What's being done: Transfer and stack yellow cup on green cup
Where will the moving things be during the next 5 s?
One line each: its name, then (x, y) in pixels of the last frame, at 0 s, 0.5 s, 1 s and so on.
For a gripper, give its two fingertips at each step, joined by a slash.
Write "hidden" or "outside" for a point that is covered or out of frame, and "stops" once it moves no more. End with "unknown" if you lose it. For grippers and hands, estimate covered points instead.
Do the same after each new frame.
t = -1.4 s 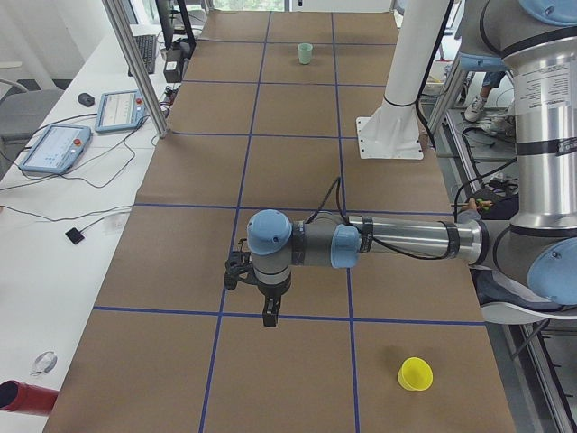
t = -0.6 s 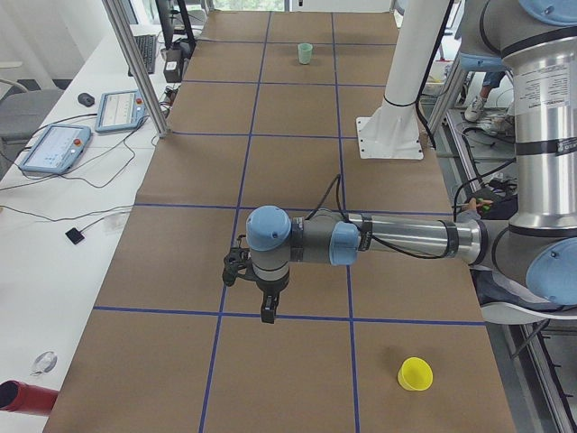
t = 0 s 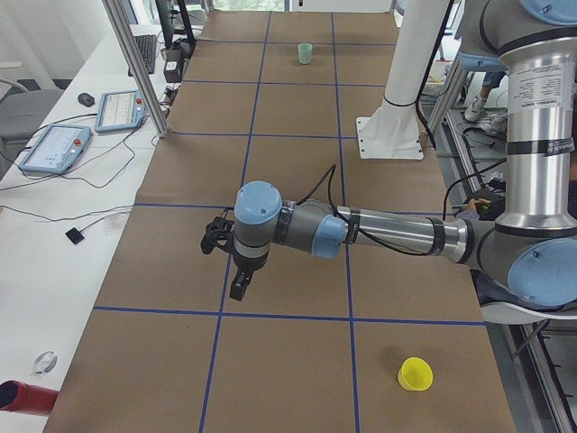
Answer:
robot's left gripper: (242, 297)/(255, 268) (216, 272)/(235, 245) (202, 243)/(225, 220) (197, 204)/(215, 183) (207, 198)/(216, 178) (232, 213)/(226, 199) (268, 239)/(246, 233) (313, 264)/(283, 267) (362, 271)/(334, 288) (378, 289)/(355, 311) (399, 328)/(377, 352)

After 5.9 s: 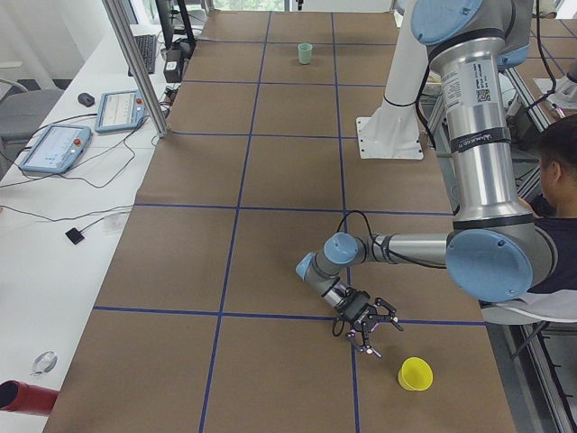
yellow cup: (415, 374) (415, 374) (416, 377) (418, 381) (419, 380) (420, 379) (421, 378) (419, 380) (413, 385) (381, 413) (345, 429)
robot's left gripper: (402, 332)/(382, 357) (401, 338)/(382, 363) (410, 357)/(392, 383) (425, 370)/(409, 399) (428, 370)/(415, 400) (428, 368)/(416, 399) (428, 371)/(418, 394) (430, 361)/(419, 384) (427, 385)/(410, 405) (399, 421)/outside outside

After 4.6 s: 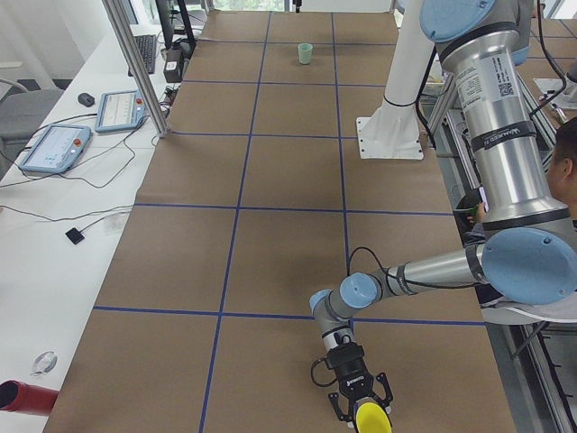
yellow cup: (372, 420) (335, 431) (308, 426) (281, 418) (261, 385) (251, 304) (241, 224) (236, 157) (246, 132) (252, 118) (256, 114)
robot's left gripper: (391, 429)/outside outside outside outside/(259, 414) (244, 367)/(245, 342) (243, 303)/(254, 283) (226, 225)/(243, 213) (234, 159)/(252, 153) (244, 132)/(262, 128) (240, 115)/(257, 113) (244, 113)/(261, 113)
robot's right gripper: (299, 15)/(296, 7) (298, 15)/(295, 7) (298, 14)/(295, 6) (297, 14)/(294, 6) (298, 14)/(295, 7) (297, 14)/(294, 7) (293, 13)/(290, 6) (288, 11)/(285, 7) (276, 10)/(273, 9) (266, 32)/(265, 30) (267, 51)/(267, 50)

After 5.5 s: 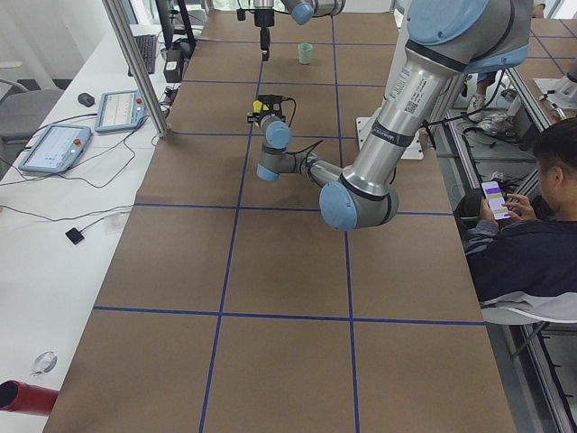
yellow cup: (260, 109) (268, 103) (270, 98) (271, 95) (272, 92) (273, 92) (273, 92) (273, 92) (272, 93) (263, 82) (254, 69)
robot's left gripper: (254, 114)/(270, 114) (263, 108)/(279, 108) (266, 97)/(281, 97) (267, 94)/(283, 94) (267, 97)/(283, 97) (268, 98)/(283, 98) (268, 96)/(283, 97) (268, 98)/(284, 98) (267, 102)/(288, 103) (266, 103)/(287, 103) (256, 111)/(276, 109)
robot's right gripper: (266, 62)/(268, 59) (268, 77)/(269, 73) (271, 87)/(272, 82) (270, 89)/(271, 82) (273, 86)/(273, 80) (276, 92)/(276, 85) (279, 96)/(278, 89) (279, 96)/(278, 94) (274, 91)/(274, 91) (266, 82)/(266, 82) (252, 61)/(253, 61)

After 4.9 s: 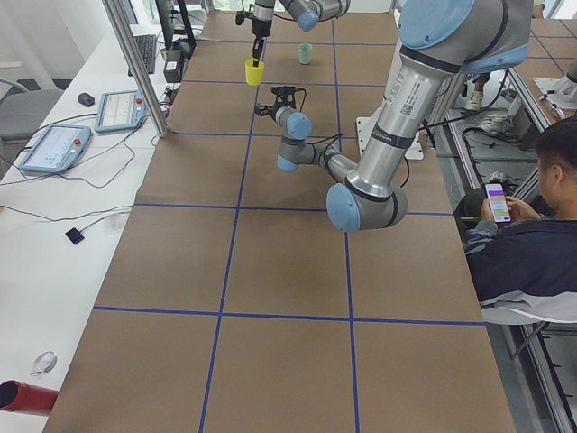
yellow cup: (254, 72) (255, 56) (255, 41) (255, 25) (264, 16) (274, 15) (284, 19) (294, 26) (305, 33) (307, 36) (306, 38)
robot's left gripper: (258, 108)/(278, 107) (243, 124)/(263, 122) (218, 156)/(237, 151) (204, 196)/(224, 188) (202, 233)/(219, 218) (222, 267)/(235, 242) (252, 297)/(262, 268) stops
robot's right gripper: (254, 65)/(255, 65) (246, 48)/(247, 47) (246, 34)/(246, 34) (254, 22)/(254, 21) (264, 11)/(264, 11) (272, 9)/(272, 8) (284, 14)/(284, 13) (299, 25)/(299, 25) (306, 31)/(306, 31) stops

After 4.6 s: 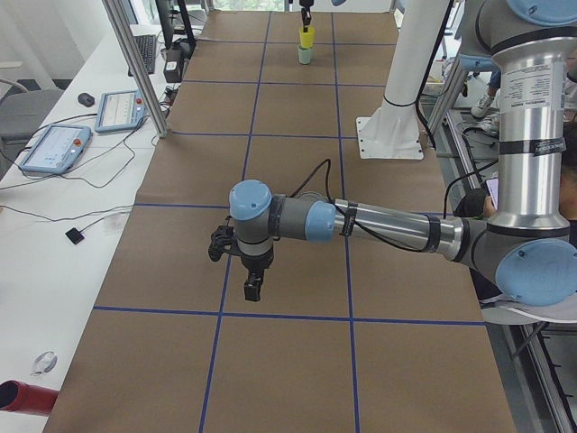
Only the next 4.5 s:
yellow cup: (307, 37) (305, 38) (305, 41) (305, 45) (306, 49) stops
robot's left gripper: (256, 298)/(265, 269) (256, 299)/(265, 270) (256, 299)/(265, 270) (257, 299)/(266, 270) (257, 299)/(266, 270) (258, 301)/(267, 271) (260, 311)/(269, 280) (265, 315)/(274, 283) (263, 312)/(273, 280) (263, 311)/(272, 279)
robot's right gripper: (306, 34)/(306, 34) (305, 35)/(305, 34) (303, 36)/(303, 36) (303, 37)/(300, 32) (296, 27)/(294, 19) (298, 5)/outside (302, 1)/outside stops

